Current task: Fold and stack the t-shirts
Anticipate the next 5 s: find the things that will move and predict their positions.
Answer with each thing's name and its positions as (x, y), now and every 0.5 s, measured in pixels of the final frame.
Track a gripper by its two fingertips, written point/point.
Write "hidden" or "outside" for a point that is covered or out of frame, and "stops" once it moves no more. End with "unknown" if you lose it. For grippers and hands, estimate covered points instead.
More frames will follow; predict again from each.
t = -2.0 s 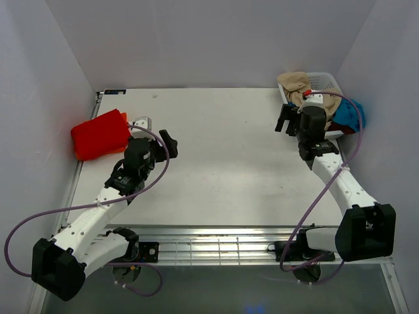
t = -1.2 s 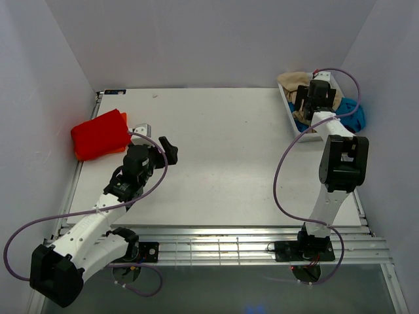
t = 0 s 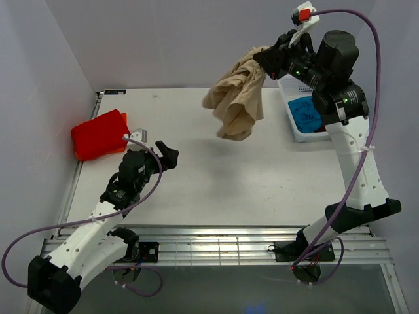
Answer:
tan t-shirt: (237, 95) (234, 172) (235, 176) (236, 178) (236, 178) (236, 178) (217, 176) (206, 176) stops
robot's left gripper: (158, 155)/(177, 151) (146, 154)/(165, 148) (163, 180)/(181, 176) (165, 178)/(183, 175) (165, 177)/(178, 175) (170, 174)/(170, 174) (151, 147)/(151, 147) (142, 143)/(142, 143) (144, 145)/(144, 145) stops
robot's right gripper: (256, 54)/(257, 53) (254, 142)/(260, 141) (259, 152)/(279, 149) (269, 161)/(293, 158) (271, 167)/(292, 165) (270, 168)/(291, 166) (262, 179)/(282, 178) (253, 182)/(270, 181) (243, 171)/(255, 170) (234, 174)/(244, 172) (242, 173)/(242, 173)

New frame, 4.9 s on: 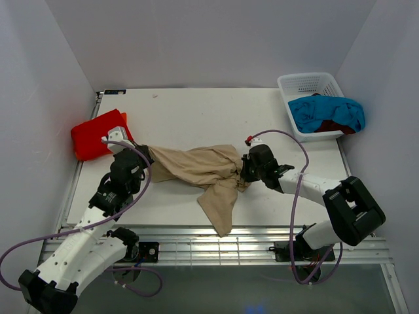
tan t-shirt: (206, 177) (203, 175) (183, 171) (158, 183) (158, 185) (159, 185) (160, 185) (163, 184) (183, 178) (215, 171) (250, 170)
robot's left gripper: (145, 146)/(145, 146) (143, 143)/(143, 143) (105, 110)/(105, 110) (133, 124)/(133, 124) (136, 132)/(136, 132) (132, 135)/(132, 135) (130, 136)/(130, 136) (126, 137)/(126, 137) (120, 133)/(120, 133) (103, 139)/(103, 139) (120, 159)/(120, 159)
robot's right gripper: (242, 173)/(242, 173) (248, 142)/(249, 142) (282, 89)/(283, 88) (237, 191)/(246, 186) (213, 213)/(222, 207) (198, 227)/(206, 221) (193, 228)/(201, 222) (197, 226)/(198, 226) (227, 150)/(228, 150) (291, 115)/(292, 115) (363, 94)/(364, 94)

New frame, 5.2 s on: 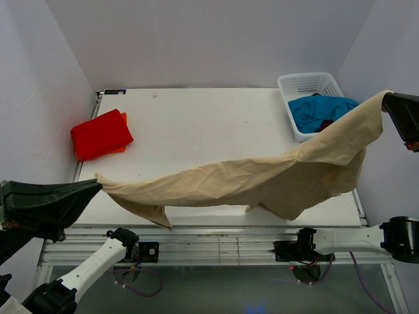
tan t-shirt: (265, 173) (259, 200) (246, 231) (237, 225) (234, 196) (236, 194) (230, 187) (224, 179) (223, 177) (217, 170) (215, 159)
robot's left gripper: (103, 178)/(103, 178) (100, 212)/(100, 212) (51, 278)/(51, 278) (152, 144)/(152, 144) (160, 143)/(160, 143) (157, 134)/(157, 134) (154, 134)/(154, 134) (152, 136)/(152, 136) (145, 129)/(145, 129) (154, 115)/(154, 115) (138, 94)/(156, 87)
robot's right gripper: (376, 92)/(377, 92) (383, 113)/(383, 113) (363, 144)/(362, 143) (350, 123)/(350, 122) (301, 141)/(302, 141) (302, 131)/(302, 131) (251, 105)/(252, 105) (275, 90)/(275, 90) (283, 96)/(283, 96) (275, 98)/(275, 98) (268, 86)/(284, 86)

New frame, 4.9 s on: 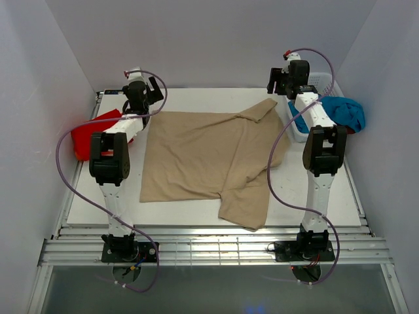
robot's left gripper: (139, 95)/(158, 89) (165, 123)/(165, 123) (165, 158)/(165, 158) (165, 178)/(165, 178) (165, 183)/(165, 183) (156, 182)/(156, 182) (155, 181)/(155, 181) (167, 156)/(179, 153) (163, 160)/(179, 158) (163, 162)/(179, 160) (165, 165)/(180, 162)
robot's right gripper: (268, 85)/(283, 85) (269, 117)/(270, 117) (258, 168)/(259, 168) (259, 186)/(259, 186) (262, 187)/(263, 187) (273, 186)/(273, 186) (281, 183)/(284, 183) (261, 139)/(271, 138) (250, 115)/(259, 114) (254, 118)/(262, 117) (258, 116)/(259, 116)

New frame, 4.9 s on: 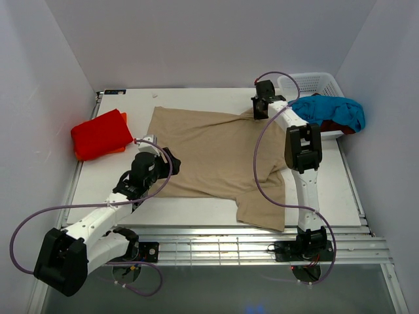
robot's left gripper: (164, 164)/(180, 161) (166, 166)/(181, 163) (166, 172)/(181, 168) (166, 173)/(182, 169) (156, 131)/(170, 124) (161, 113)/(176, 110) (155, 103)/(170, 101) (154, 101)/(169, 100) (152, 107)/(166, 105) (158, 104)/(160, 104) (158, 107)/(158, 107)
robot's right gripper: (259, 116)/(260, 116) (254, 102)/(254, 102) (241, 97)/(241, 97) (239, 102)/(248, 102) (260, 98)/(269, 99) (266, 107)/(274, 108) (268, 109)/(273, 110) (267, 105)/(269, 106) (267, 105)/(268, 105) (267, 108)/(267, 108) (266, 109)/(267, 109)

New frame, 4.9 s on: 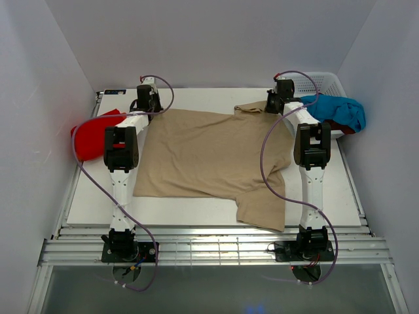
tan t-shirt: (219, 158) (219, 159) (219, 162) (218, 167) stops
robot's left gripper: (159, 104)/(159, 104) (152, 109)/(152, 109) (146, 115)/(146, 115) (140, 126)/(140, 126) (140, 133)/(140, 133) (134, 151)/(146, 145) (132, 143)/(143, 136) (148, 145)/(160, 139) stops
robot's right gripper: (267, 108)/(267, 108) (271, 108)/(272, 108) (275, 121)/(276, 121) (282, 126)/(282, 126) (285, 139)/(285, 140) (289, 157)/(290, 157) (271, 154)/(277, 154) (253, 165)/(256, 164) (251, 159)/(255, 159) (251, 160)/(254, 159) (248, 156)/(248, 156)

